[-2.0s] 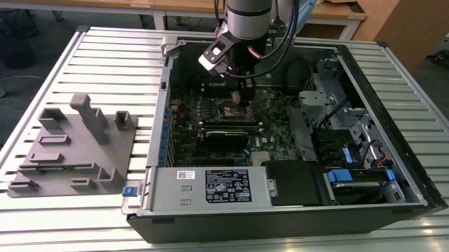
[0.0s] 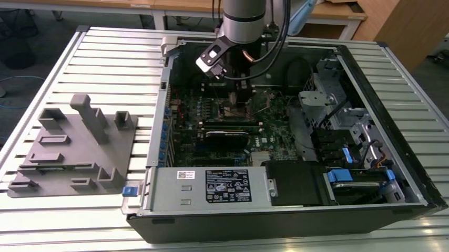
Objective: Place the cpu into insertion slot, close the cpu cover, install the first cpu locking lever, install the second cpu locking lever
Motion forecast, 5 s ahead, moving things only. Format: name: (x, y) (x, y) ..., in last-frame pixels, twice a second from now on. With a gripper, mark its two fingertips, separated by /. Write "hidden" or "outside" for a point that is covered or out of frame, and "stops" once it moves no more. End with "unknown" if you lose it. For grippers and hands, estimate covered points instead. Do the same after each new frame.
square silver CPU: (238, 99) (238, 100) (237, 101) (237, 102) (237, 102) (236, 103) (235, 105) (234, 106) stops
gripper: (240, 111)/(239, 99) (240, 113)/(238, 101) (240, 113)/(238, 101) (240, 113)/(238, 101) (239, 114)/(238, 101) (238, 115)/(237, 102) (237, 116)/(235, 103) (236, 118)/(235, 105) stops

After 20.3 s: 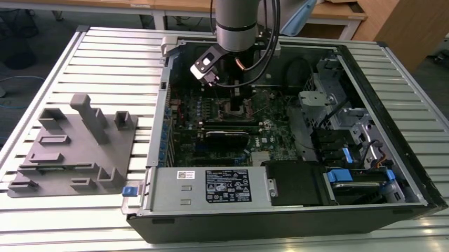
gripper: (235, 116)/(234, 104) (235, 113)/(235, 107) (235, 110)/(235, 110) (235, 110)/(235, 110) (233, 110)/(233, 110) (234, 110)/(234, 110) stops

